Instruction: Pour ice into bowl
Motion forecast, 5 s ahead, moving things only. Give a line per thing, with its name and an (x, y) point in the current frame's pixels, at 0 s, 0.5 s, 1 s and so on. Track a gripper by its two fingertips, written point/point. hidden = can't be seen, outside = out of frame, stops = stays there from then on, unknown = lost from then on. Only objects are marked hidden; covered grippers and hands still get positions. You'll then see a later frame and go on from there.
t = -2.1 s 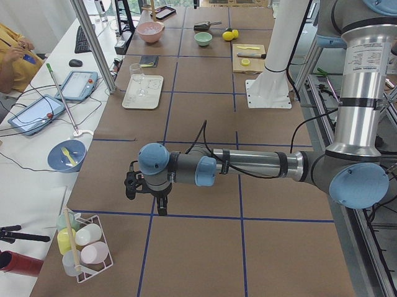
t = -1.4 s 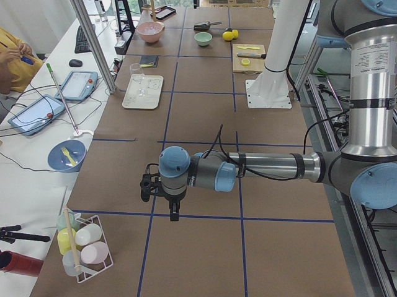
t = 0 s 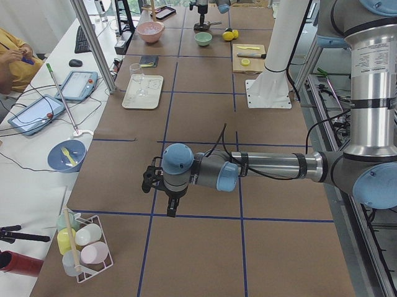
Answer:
green bowl: (203, 39) (203, 39) (200, 41) (198, 52) (198, 73) (198, 94) (197, 100) stops
robot's left gripper: (173, 210)/(178, 188) (172, 208)/(178, 186) (172, 208)/(178, 186) (172, 208)/(178, 186) (170, 195)/(179, 175) (169, 181)/(180, 164) (167, 165)/(180, 150) (174, 149)/(184, 134) (192, 147)/(197, 132) (202, 152)/(204, 137) (205, 161)/(207, 146)
robot's right gripper: (203, 35)/(204, 31) (204, 41)/(204, 37) (202, 40)/(202, 40) (199, 50)/(200, 50) (202, 79)/(202, 79) (202, 95)/(203, 95) (201, 99)/(203, 97) (191, 80)/(198, 77) (190, 70)/(197, 68) stops

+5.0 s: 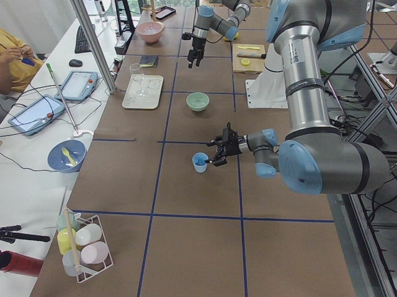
light blue cup: (200, 162) (200, 162) (200, 162) (199, 163) (198, 165) (198, 165) (198, 165) (197, 165) (195, 165) (189, 140) (188, 122)
robot's left gripper: (205, 161)/(207, 146) (207, 167)/(209, 152) (207, 169)/(208, 155) (205, 171)/(206, 156) (200, 175)/(200, 160) (197, 176)/(198, 162) (196, 176)/(196, 161) (194, 176)/(194, 161) (191, 174)/(191, 163) (185, 155)/(187, 145) (181, 116)/(186, 111)

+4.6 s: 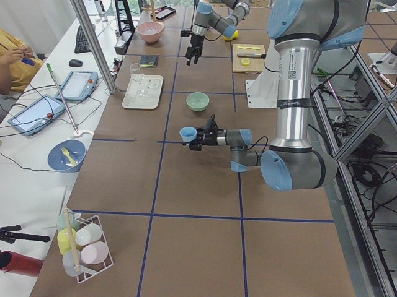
light blue cup: (188, 134) (188, 119) (187, 104) (188, 100) (190, 100) (191, 100) (191, 99) (191, 98) (192, 99) (191, 110) (192, 127)
robot's left gripper: (183, 145)/(186, 136) (181, 112)/(186, 107) (180, 103)/(185, 104) (182, 100)/(187, 105) (184, 99)/(189, 108) (185, 97)/(189, 107) (185, 93)/(188, 103) (185, 92)/(189, 101) (185, 101)/(189, 104) (186, 115)/(189, 111) (187, 139)/(188, 132)
robot's right gripper: (189, 67)/(195, 66) (187, 65)/(194, 63) (186, 62)/(193, 61) (185, 61)/(192, 60) (185, 58)/(192, 57) (185, 57)/(193, 56) (184, 56)/(192, 55) (184, 56)/(192, 55) (184, 55)/(191, 54) stops

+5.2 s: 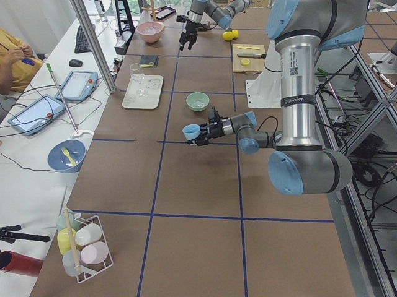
light blue cup: (192, 133) (192, 155) (192, 161) (192, 164) (192, 164) (193, 166) (195, 168) stops
robot's left gripper: (187, 146)/(188, 137) (187, 167)/(188, 157) (187, 172)/(188, 162) (186, 172)/(188, 162) (187, 173)/(188, 163) (188, 175)/(190, 161) (190, 179)/(193, 164) (195, 176)/(201, 162) (201, 176)/(209, 164) (211, 185)/(223, 176) (203, 193)/(218, 185)
robot's right gripper: (182, 52)/(189, 52) (182, 51)/(190, 51) (183, 50)/(190, 50) (183, 51)/(190, 50) (183, 51)/(190, 50) (183, 51)/(190, 50) (183, 50)/(190, 50) (184, 49)/(191, 49) (184, 48)/(192, 48) (188, 51)/(195, 50) (197, 61)/(204, 60)

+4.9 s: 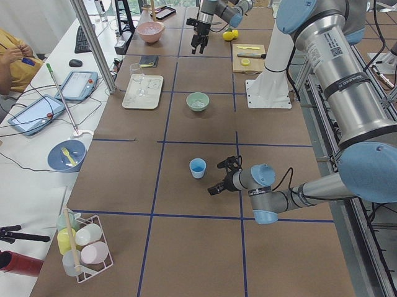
green bowl: (197, 101) (197, 101) (197, 101) (197, 101) (197, 101) (195, 94) (197, 72) (199, 53) (199, 48) (200, 43) (200, 39)
robot's left gripper: (207, 191)/(221, 184) (186, 192)/(201, 183) (171, 189)/(186, 178) (165, 186)/(180, 174) (165, 185)/(180, 173) (166, 186)/(179, 172) (164, 187)/(175, 171) (155, 174)/(163, 158) (158, 167)/(164, 150) stops
robot's right gripper: (195, 58)/(202, 57) (196, 73)/(203, 71) (193, 91)/(200, 88) (199, 100)/(206, 95) (202, 101)/(205, 99) (200, 94)/(201, 93) (201, 68)/(201, 68) (203, 51)/(203, 51) (204, 44)/(204, 43) (204, 38)/(205, 38) (202, 39)/(202, 38)

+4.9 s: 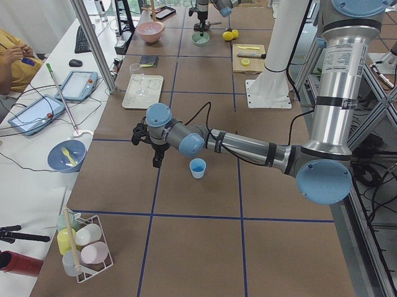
robot's left gripper: (159, 165)/(165, 147) (159, 163)/(165, 146) (159, 163)/(165, 145) (161, 165)/(167, 147) (168, 177)/(174, 158) (169, 179)/(175, 161) (161, 202)/(169, 182) (167, 211)/(173, 190) (174, 215)/(180, 193) (174, 209)/(180, 187) (176, 208)/(181, 186)
robot's right gripper: (203, 38)/(203, 38) (203, 39)/(203, 39) (202, 39)/(203, 37) (197, 26)/(200, 23) (197, 14)/(198, 10) (200, 11)/(199, 6) (197, 10)/(197, 6) (195, 10)/(195, 5) (195, 10)/(195, 6) (195, 13)/(195, 9) (195, 14)/(195, 10)

